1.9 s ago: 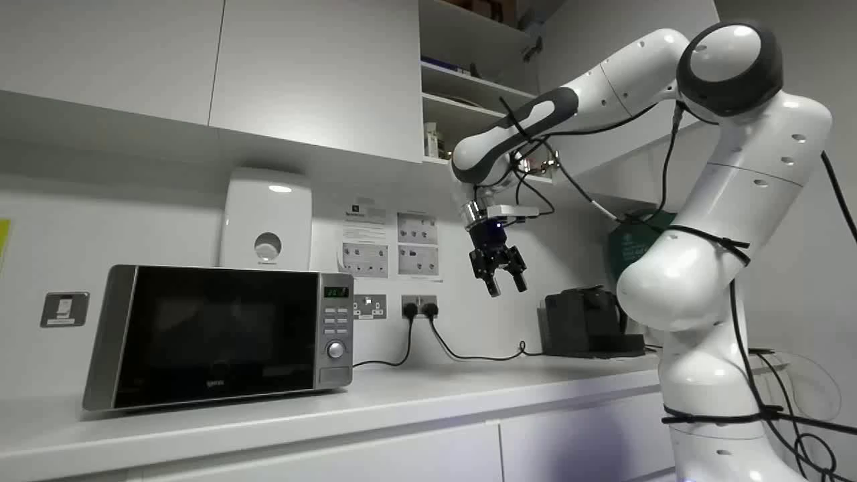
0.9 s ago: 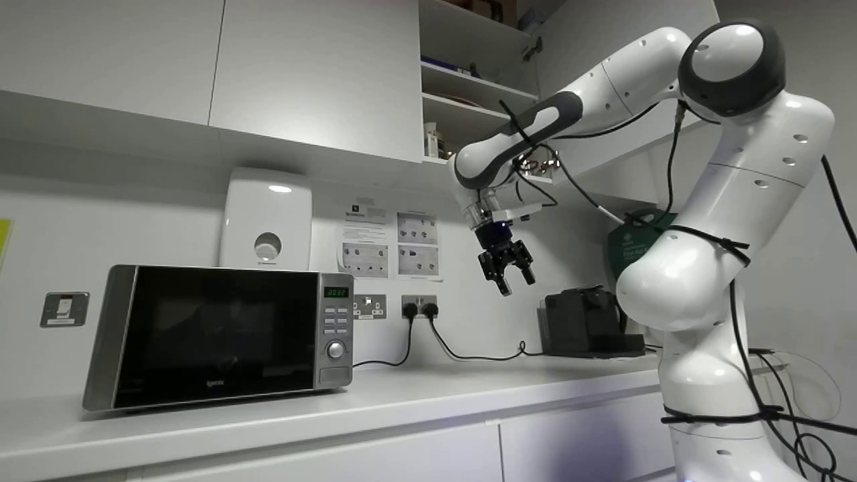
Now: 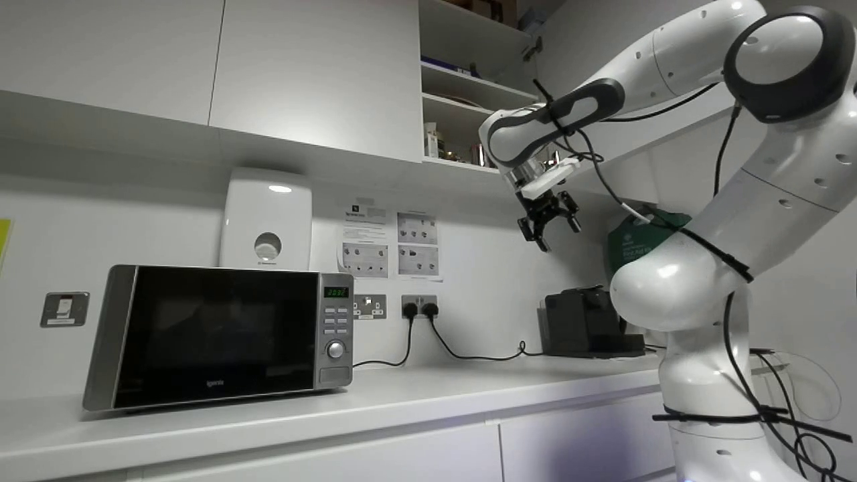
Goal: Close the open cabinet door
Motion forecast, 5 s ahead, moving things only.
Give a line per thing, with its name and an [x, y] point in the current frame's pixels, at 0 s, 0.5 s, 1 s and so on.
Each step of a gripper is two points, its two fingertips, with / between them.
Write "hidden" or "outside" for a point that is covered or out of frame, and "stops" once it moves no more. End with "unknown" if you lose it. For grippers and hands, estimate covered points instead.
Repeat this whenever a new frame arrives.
gripper: [576, 233]/[549, 251] [598, 207]/[564, 221] [604, 201]/[566, 205] [601, 195]/[564, 195] [601, 194]/[564, 193] [624, 173]/[590, 170] [639, 151]/[607, 145] [672, 140]/[643, 131] [696, 118]/[663, 112] [716, 102]/[677, 106] [735, 91]/[693, 100]

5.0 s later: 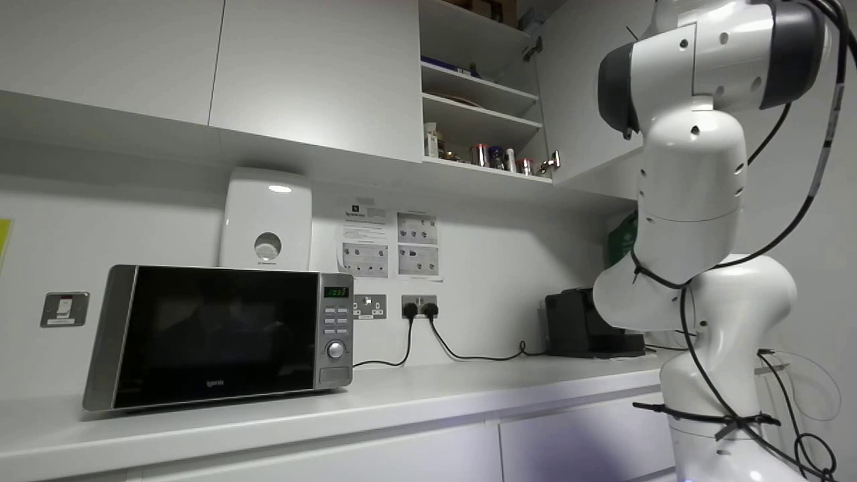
gripper: [735, 91]/[693, 100] [758, 89]/[713, 100] [748, 101]/[704, 110] [755, 98]/[710, 105] [759, 99]/[714, 102] [746, 102]/[703, 102] [753, 95]/[711, 95] [751, 93]/[709, 94] [745, 94]/[703, 95] [742, 95]/[701, 96] [712, 99]/[673, 97]

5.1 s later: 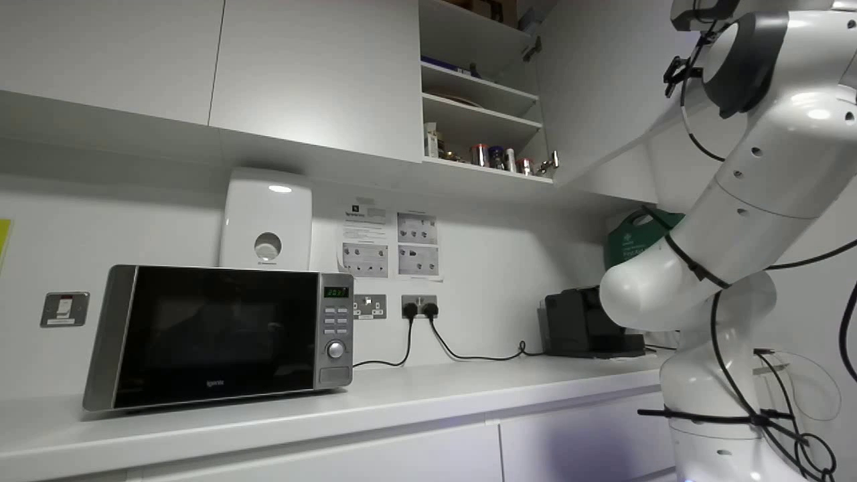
white cabinet door: [613, 64] [605, 60] [599, 58] [590, 57] [581, 55] [567, 55] [546, 59] [527, 63] [521, 64] stops
gripper: [707, 99]/[669, 97] [692, 96]/[656, 92] [679, 94]/[643, 91] [662, 93]/[627, 92] [636, 94]/[602, 95] [604, 98]/[571, 99] [557, 124]/[529, 122] [537, 152]/[511, 149] [542, 153]/[516, 150] [555, 134]/[529, 129] [530, 130]/[505, 123]

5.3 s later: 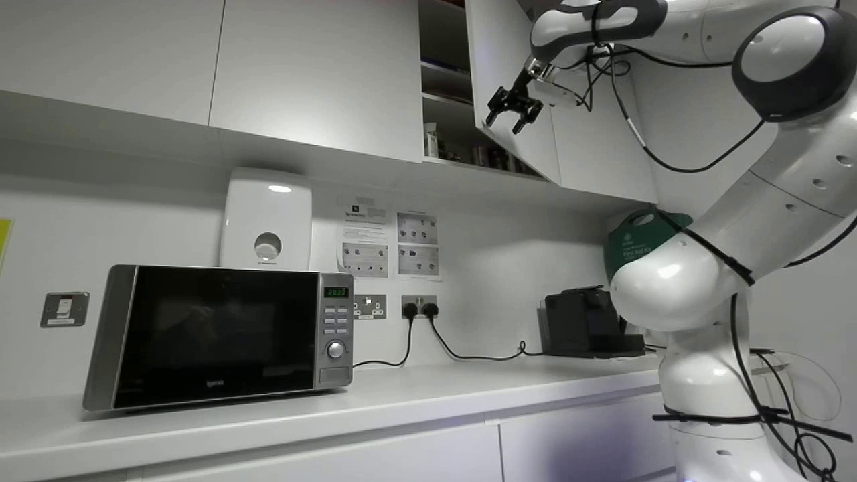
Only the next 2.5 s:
white cabinet door: [512, 68] [503, 72] [498, 76] [490, 82] stops
gripper: [514, 133]/[490, 126] [496, 143]/[472, 137] [491, 132]/[468, 128] [478, 153]/[455, 151] [475, 161]/[452, 160] [520, 171]/[495, 174]

